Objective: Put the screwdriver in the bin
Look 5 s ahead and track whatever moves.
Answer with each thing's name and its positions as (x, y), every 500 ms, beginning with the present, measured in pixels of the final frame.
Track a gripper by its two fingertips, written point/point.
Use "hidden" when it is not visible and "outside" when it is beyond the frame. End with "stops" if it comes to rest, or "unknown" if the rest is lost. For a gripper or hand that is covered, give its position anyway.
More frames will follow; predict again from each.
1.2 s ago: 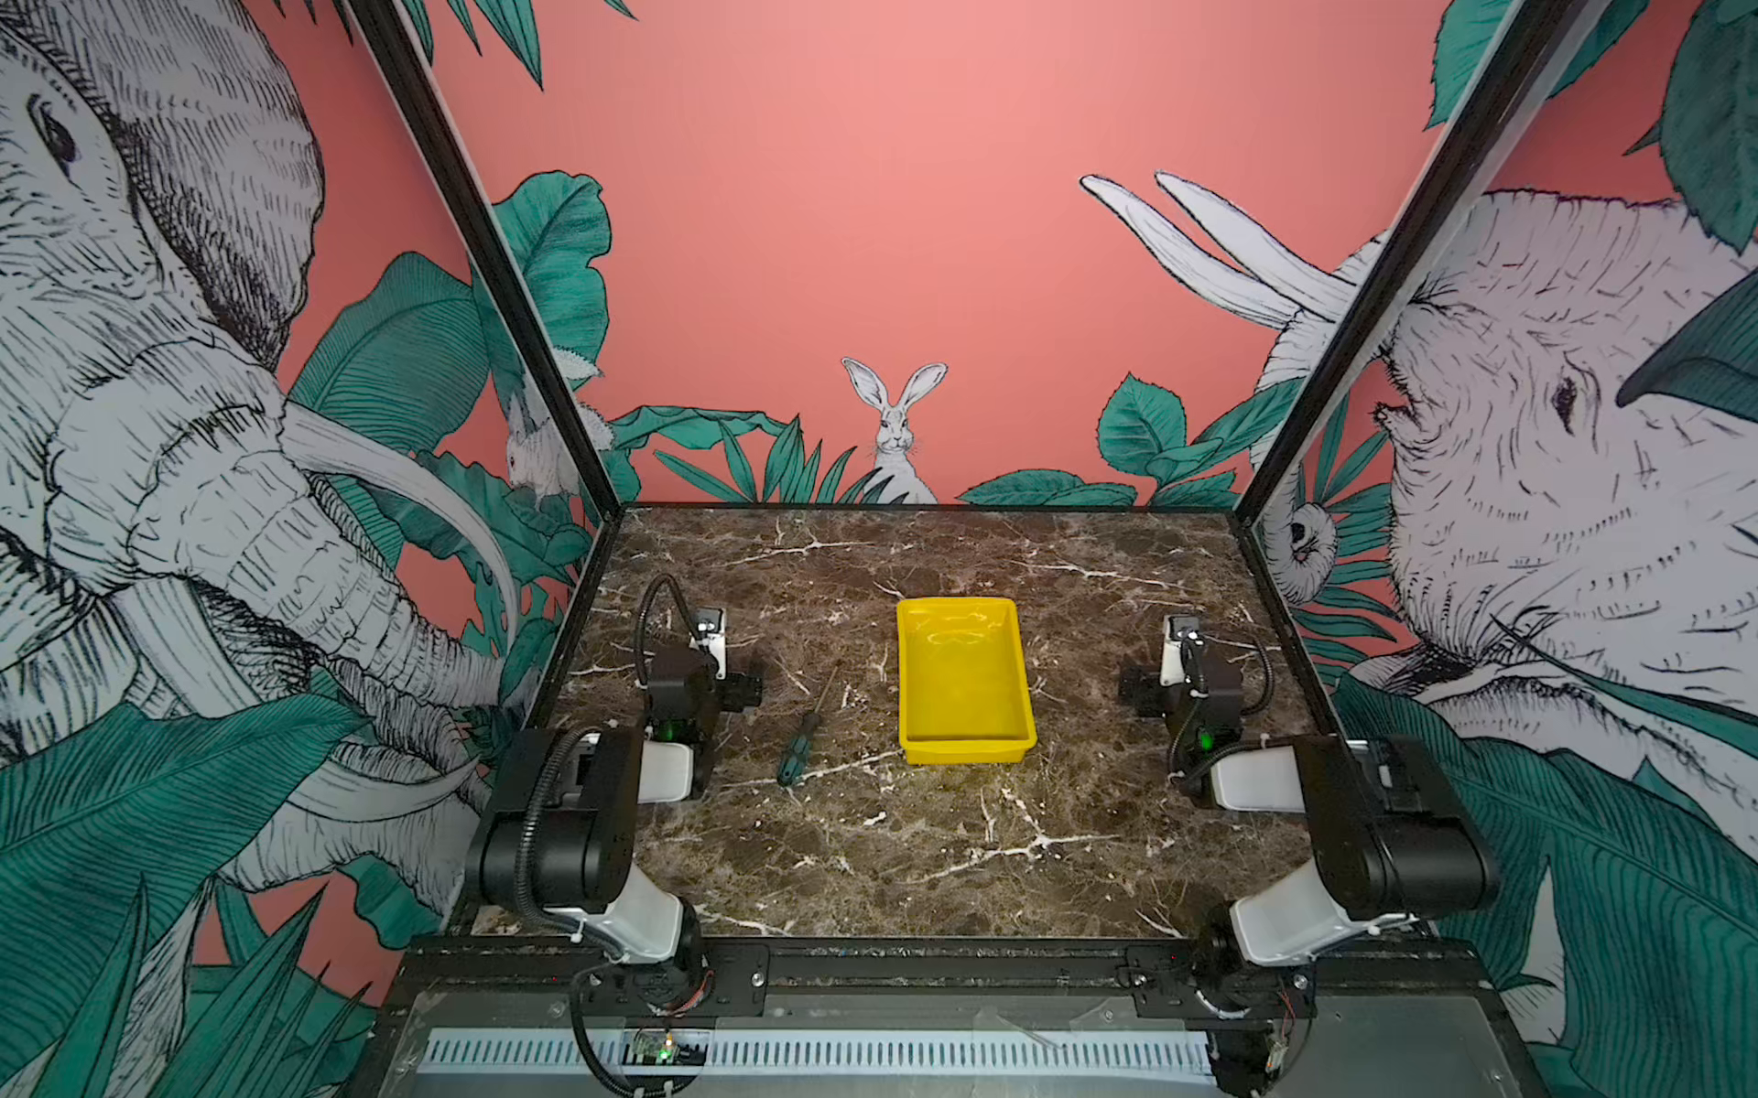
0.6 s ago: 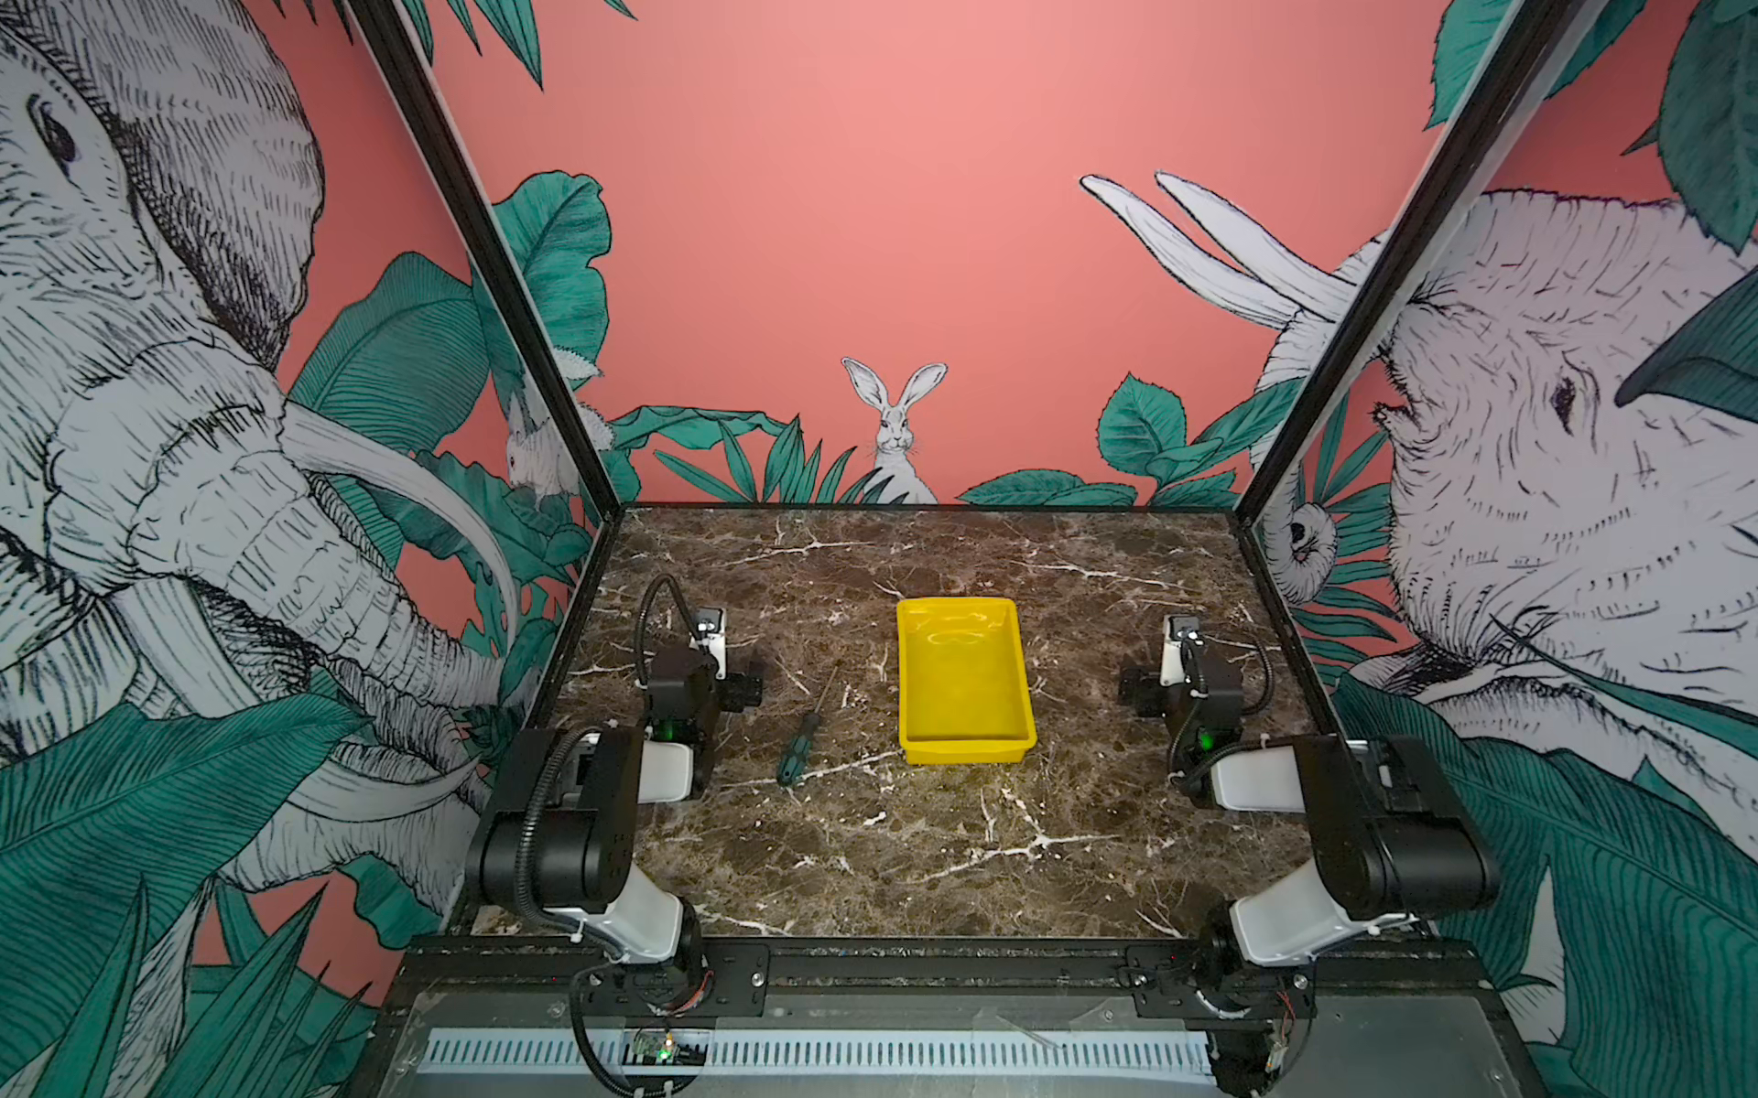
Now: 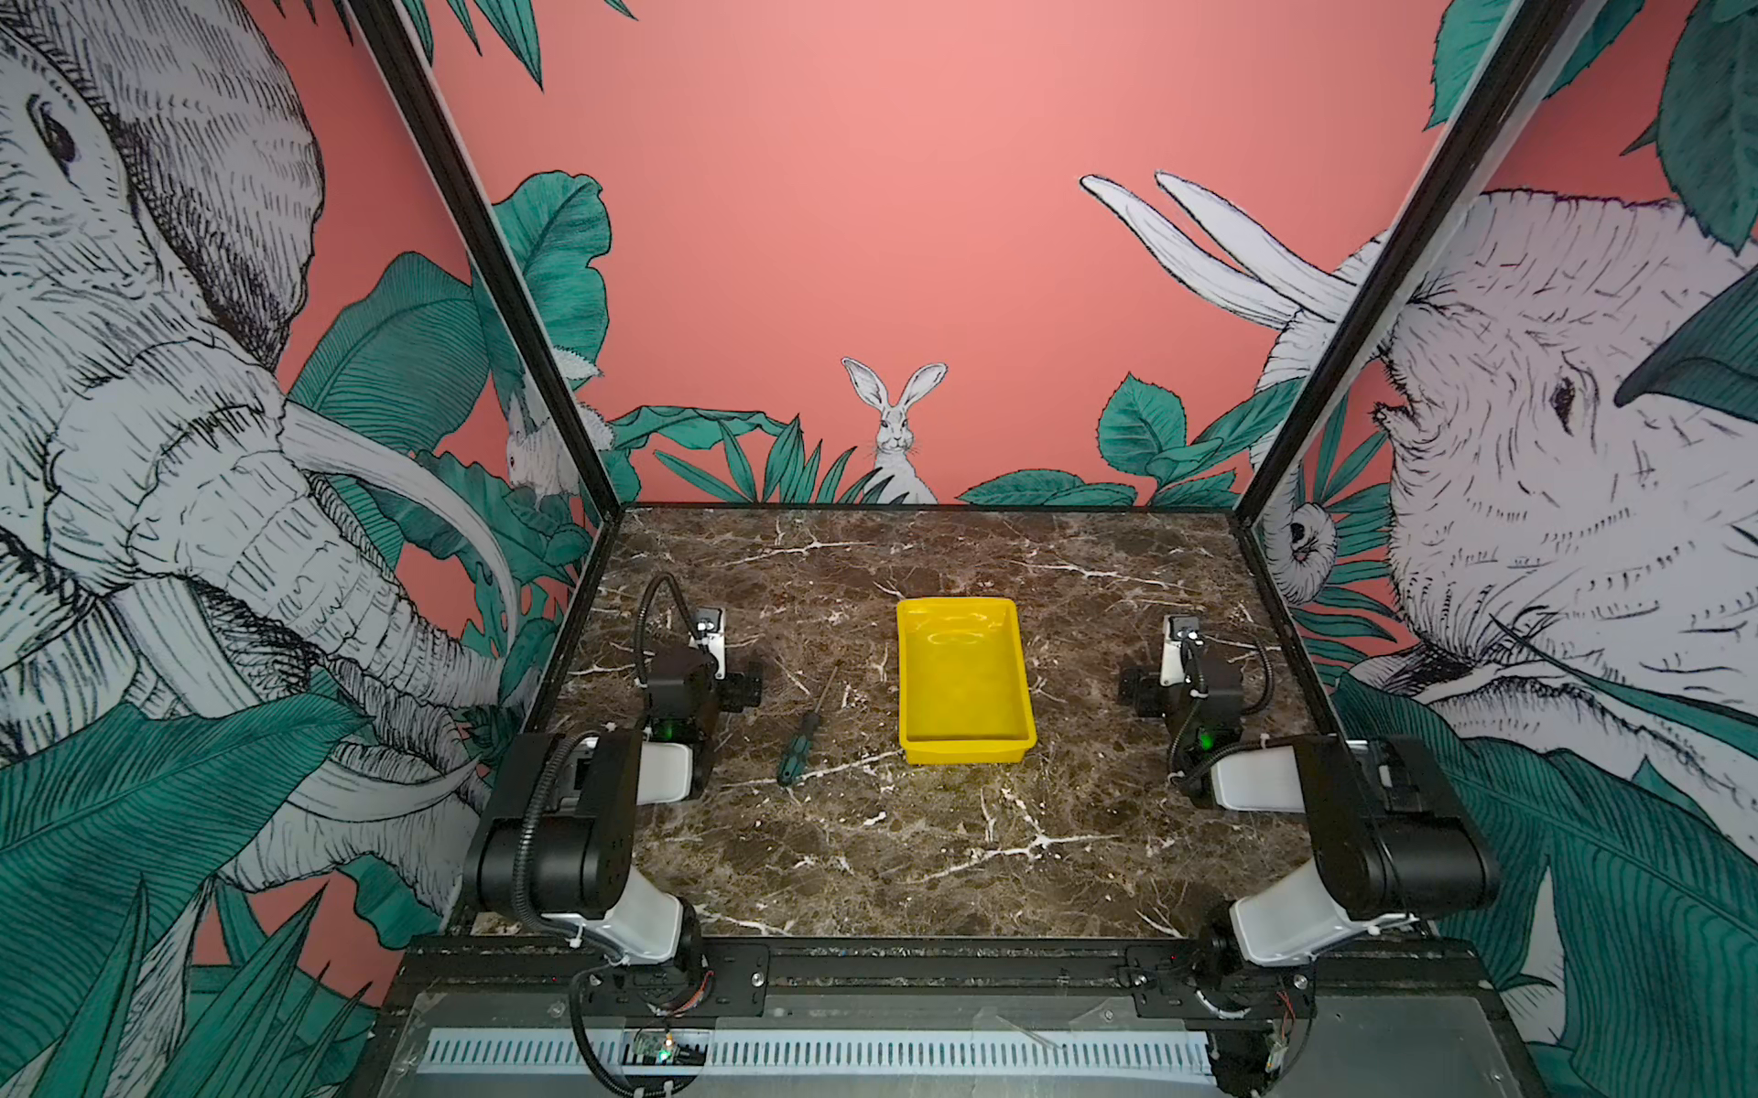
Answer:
green-handled screwdriver: (808, 733) (808, 733) (808, 733) (808, 733) (808, 733) (808, 733) (808, 733) (808, 734) (813, 721) (886, 697) (958, 689)
left gripper: (755, 692)/(755, 678) (738, 661)/(733, 638) (772, 688)/(770, 655) (794, 726)/(817, 705) (786, 742)/(830, 741) (784, 744)/(824, 751) (789, 744)/(818, 752) (791, 744)/(816, 752) (794, 729)/(821, 737) (865, 706)/(891, 715) (936, 697)/(961, 708)
right gripper: (1124, 694)/(1124, 678) (1135, 688)/(1135, 670) (1159, 677)/(1161, 650) (1158, 693)/(1161, 659) (1137, 719)/(1132, 685) (1124, 729)/(1106, 694) (1124, 733)/(1100, 696) stops

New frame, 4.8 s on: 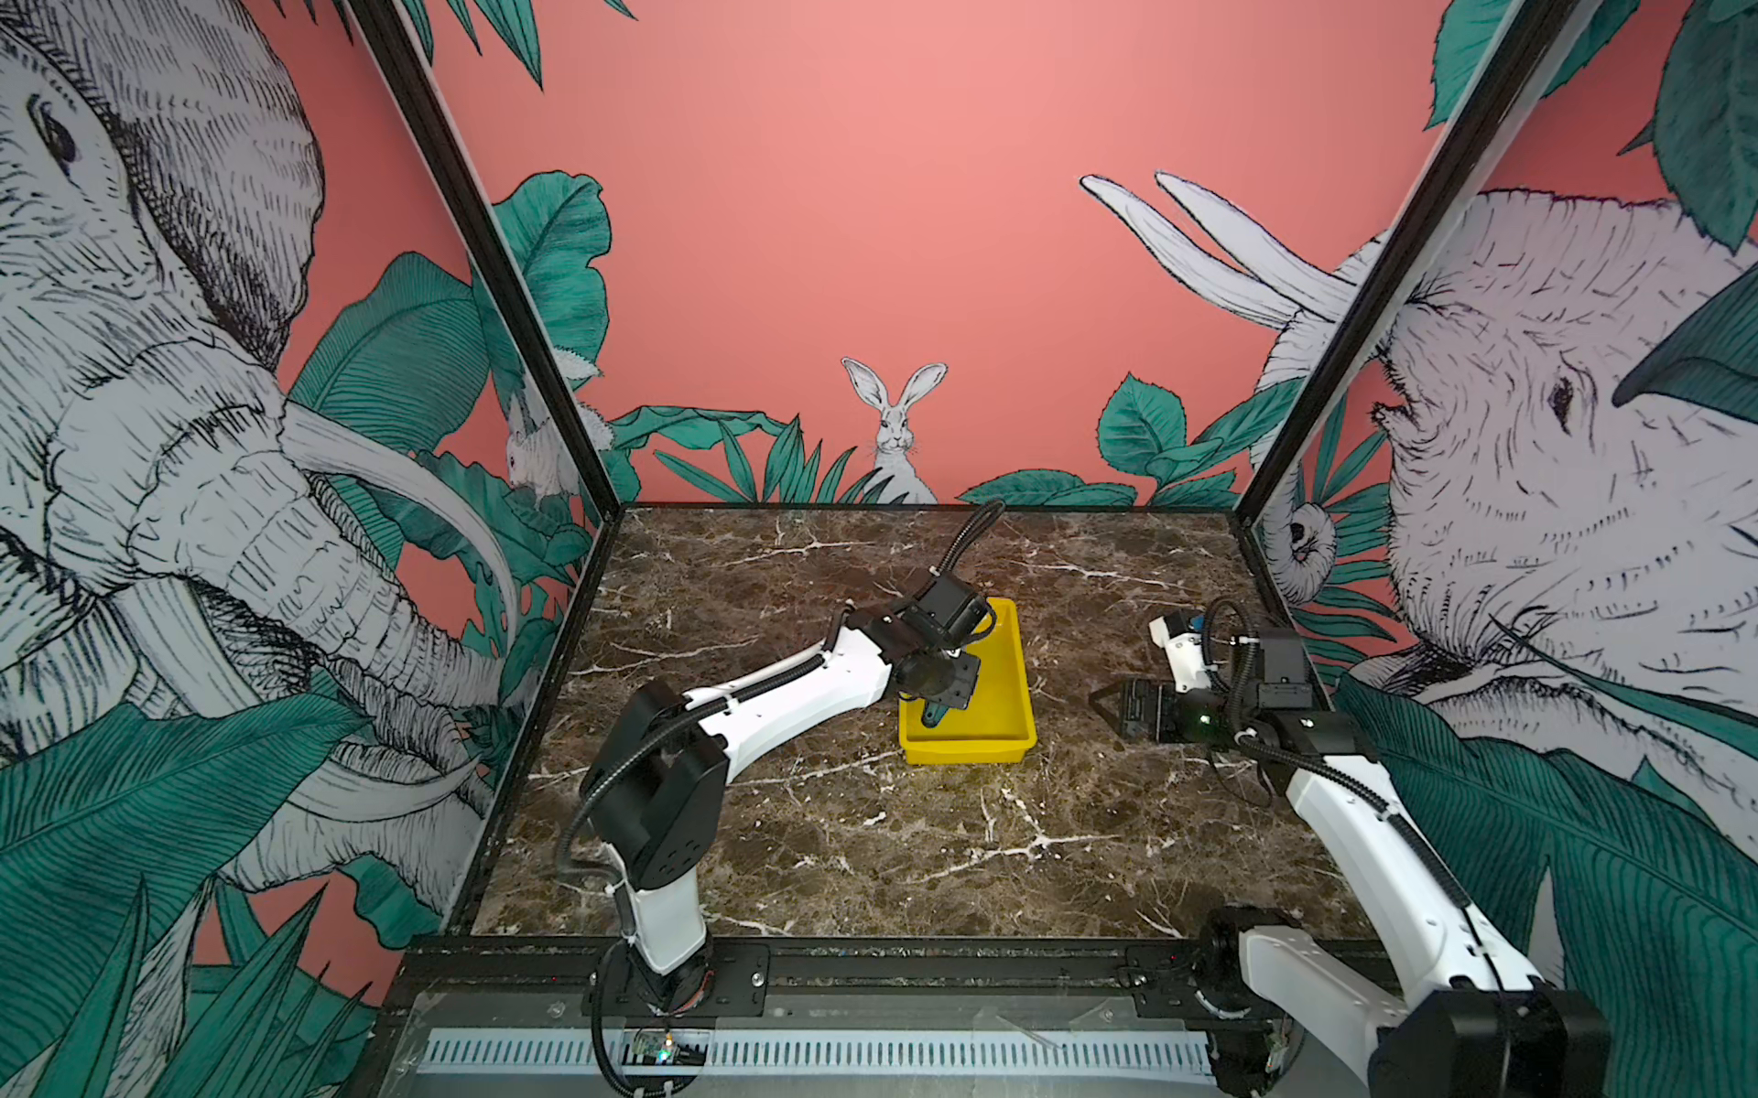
left gripper: (934, 692)/(959, 703) (940, 703)/(964, 714) (941, 707)/(969, 719) (929, 693)/(969, 700) (913, 673)/(941, 644) (790, 700)/(806, 665) (752, 707)/(754, 689) (748, 691)/(748, 678) stops
right gripper: (1121, 736)/(1090, 697) (1121, 736)/(1090, 697) (1121, 736)/(1090, 697) (1124, 729)/(1097, 692) (1132, 708)/(1116, 674) (1139, 693)/(1135, 665) (1136, 699)/(1136, 679) (1129, 697)/(1129, 680) (1127, 695)/(1127, 679) (1131, 699)/(1131, 682) (1138, 706)/(1138, 690)

